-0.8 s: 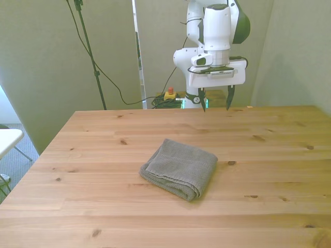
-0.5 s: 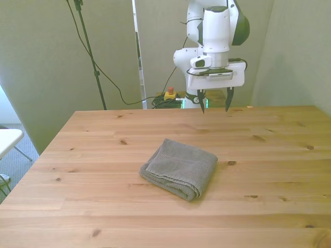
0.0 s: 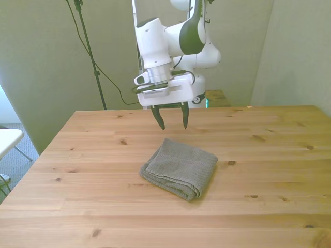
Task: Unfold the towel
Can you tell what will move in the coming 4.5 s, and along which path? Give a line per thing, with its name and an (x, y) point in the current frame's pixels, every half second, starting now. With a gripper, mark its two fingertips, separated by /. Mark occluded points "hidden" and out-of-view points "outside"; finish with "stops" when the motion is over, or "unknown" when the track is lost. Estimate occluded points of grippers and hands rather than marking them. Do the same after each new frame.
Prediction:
gray towel: (180, 169) (180, 169) (180, 169) (180, 170) (179, 170) (179, 170) (178, 168) (183, 167) (195, 166) (209, 164)
gripper: (163, 128)/(183, 127) (153, 137)/(171, 135) (154, 142)/(173, 138) (159, 144)/(175, 140) (165, 144)/(172, 143) (166, 144)/(167, 144) (162, 138)/(162, 138) (189, 117)/(189, 117) (239, 110)/(239, 110) (243, 107)/(243, 107)

